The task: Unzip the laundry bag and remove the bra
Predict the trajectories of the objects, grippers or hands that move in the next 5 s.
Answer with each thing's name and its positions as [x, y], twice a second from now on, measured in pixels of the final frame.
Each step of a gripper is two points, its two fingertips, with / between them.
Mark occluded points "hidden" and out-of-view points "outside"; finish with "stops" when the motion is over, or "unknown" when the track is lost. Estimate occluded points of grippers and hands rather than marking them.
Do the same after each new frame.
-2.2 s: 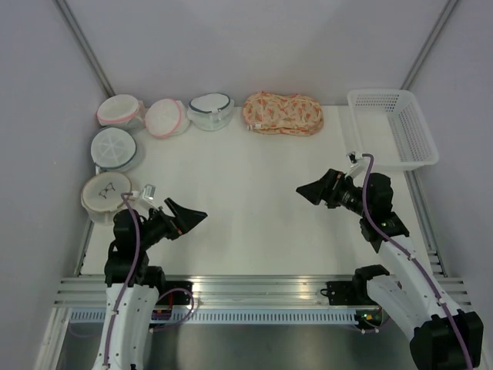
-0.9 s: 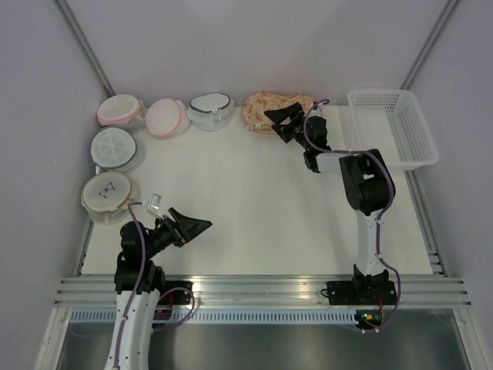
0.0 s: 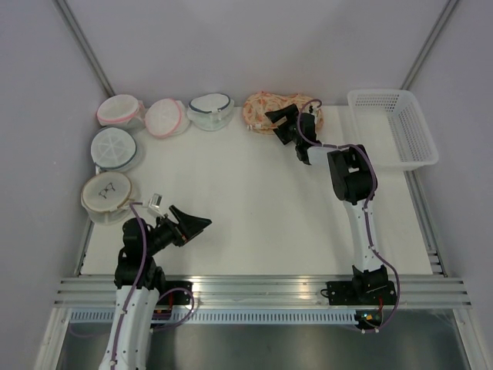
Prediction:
peach floral laundry bag: [283, 113] [282, 111] [282, 111] [279, 123] [278, 181] [273, 199] [270, 206] [268, 202] stops
robot's left gripper: [202, 228]/[210, 220] [203, 231]/[210, 222] [203, 230]/[211, 221] [204, 229]/[211, 221] [209, 231]/[211, 224] [216, 242]/[214, 232] [213, 240]/[223, 223] [226, 241]/[239, 226] [233, 230]/[242, 212] [250, 235]/[256, 216] [240, 218]/[240, 216]
robot's right gripper: [267, 114]/[275, 129] [275, 114]/[276, 117] [277, 107]/[277, 107] [282, 116]/[282, 116] [280, 175]/[280, 175] [277, 205]/[277, 205] [277, 222]/[277, 222] [272, 216]/[272, 216] stops

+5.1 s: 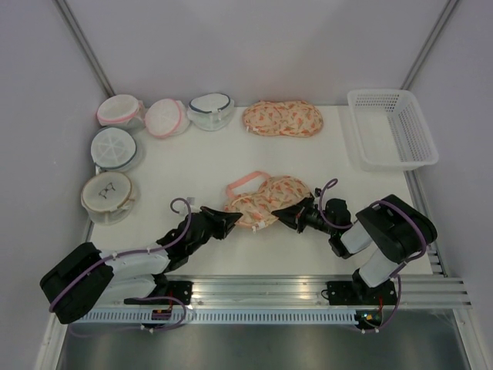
peach floral laundry bag: [267, 202] [262, 204] [265, 205] [275, 204] [280, 205] [284, 206] [287, 207] [287, 207] [287, 207] [273, 198] [275, 204]
robot's left gripper: [241, 214]/[241, 214] [237, 216]/[237, 216] [249, 207]/[249, 207] [262, 211]/[262, 211] [265, 212]/[265, 212] [266, 211]/[266, 211] [269, 211]/[269, 211] [270, 215]/[271, 214] [239, 227]/[253, 218] [229, 251]/[246, 242] [237, 250]/[252, 241]
robot's right gripper: [271, 214]/[271, 214] [271, 210]/[274, 214] [276, 227]/[285, 226] [271, 238]/[278, 235] [266, 235]/[273, 232] [267, 239]/[274, 238] [266, 239]/[268, 239] [270, 239]/[270, 239] [268, 227]/[268, 227] [258, 215]/[258, 215] [266, 220]/[266, 220]

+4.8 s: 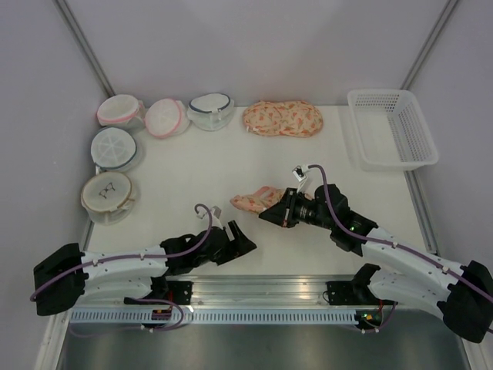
peach floral laundry bag: [271, 202] [283, 208] [292, 207] [293, 215] [293, 215] [293, 202] [305, 177] [272, 193] [270, 202] stops
robot's left gripper: [238, 252]/[255, 245] [231, 241]/[240, 228] [233, 227]/[248, 215] [234, 214]/[254, 205] [225, 221]/[242, 213] [221, 230]/[238, 221] [220, 233]/[236, 223] [203, 239]/[216, 227] [201, 239]/[215, 225] [242, 242]/[259, 231] [265, 237]/[283, 225]
robot's right gripper: [260, 215]/[260, 215] [281, 229]/[281, 229] [304, 245]/[304, 245] [301, 238]/[316, 240] [304, 240]/[315, 249] [301, 236]/[301, 236] [298, 174]/[298, 174] [278, 221]/[278, 221] [264, 240]/[274, 229] [280, 242]/[295, 238] [287, 247]/[300, 246]

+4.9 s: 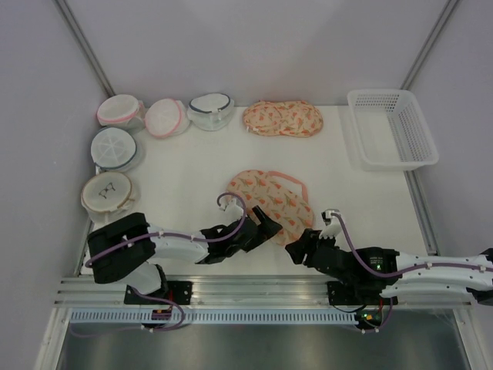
peach floral laundry bag: [270, 206] [271, 205] [267, 205] [259, 203] [259, 205] [257, 211] [260, 223] [269, 227] [245, 225] [234, 207] [234, 208]
robot's left gripper: [263, 237]/[280, 226] [276, 232]/[276, 232] [272, 226]/[272, 226] [268, 228]/[268, 228] [269, 230]/[269, 230] [262, 229]/[262, 229] [252, 237]/[252, 237] [243, 240]/[259, 241] [233, 248]/[246, 239] [226, 254]/[235, 237] [217, 250]/[224, 230]
robot's right gripper: [286, 247]/[300, 246] [292, 250]/[301, 249] [280, 255]/[294, 251] [276, 249]/[289, 245] [281, 246]/[283, 245] [289, 244]/[289, 244] [296, 245]/[296, 245] [309, 245]/[309, 245] [265, 266]/[265, 266] [240, 249]/[240, 249] [236, 248]/[236, 248]

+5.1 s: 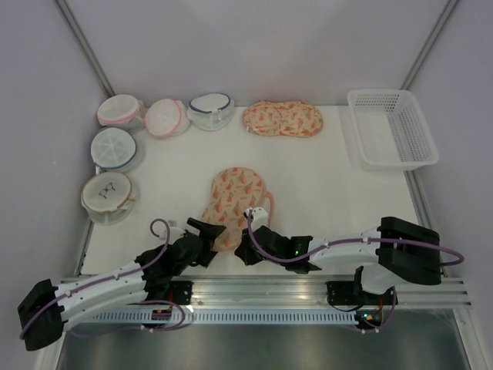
peach floral laundry bag: [234, 208] [246, 217] [252, 225] [260, 231] [266, 233] [258, 242] [253, 222] [259, 211] [254, 211] [250, 216] [249, 230]
robot's left gripper: [217, 248]/[223, 227] [223, 233]/[223, 233] [223, 239]/[223, 239] [231, 242]/[237, 242] [219, 240]/[240, 232] [222, 255]/[237, 242] [219, 250]/[232, 236] [217, 252]/[231, 237] [226, 249]/[238, 233] [225, 245]/[236, 228] [227, 244]/[239, 227]
robot's right gripper: [236, 252]/[236, 252] [241, 264]/[241, 264] [266, 251]/[266, 251] [279, 249]/[279, 249] [289, 244]/[289, 244] [263, 260]/[263, 260] [258, 228]/[258, 228] [293, 222]/[293, 222] [253, 233]/[253, 233] [239, 240]/[239, 240] [242, 252]/[242, 252]

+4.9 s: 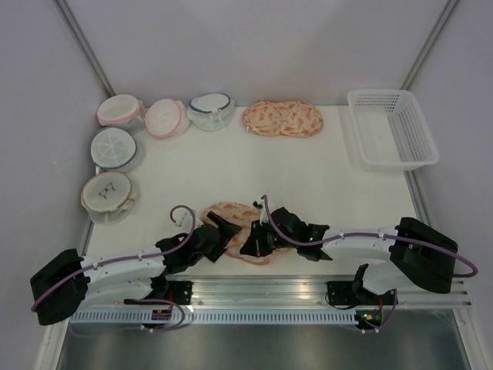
peach floral laundry bag: [248, 230] [256, 232] [248, 226] [254, 213] [270, 207] [255, 210] [253, 215] [250, 212] [245, 207] [256, 208] [259, 207]
robot's left gripper: [227, 245]/[239, 227] [229, 230]/[231, 226] [217, 227]/[218, 226] [223, 206]/[224, 206] [233, 200]/[251, 188] [222, 235]/[236, 221] [239, 231]/[251, 216] [244, 229]/[244, 229] [234, 216]/[234, 216] [241, 224]/[254, 223] [222, 221]/[237, 215]
robot's right gripper: [241, 252]/[241, 252] [254, 259]/[254, 259] [271, 261]/[271, 261] [290, 247]/[290, 247] [289, 247]/[289, 247] [254, 254]/[254, 254] [242, 255]/[242, 255] [243, 254]/[243, 254] [275, 245]/[275, 245] [293, 239]/[293, 239] [287, 243]/[287, 243]

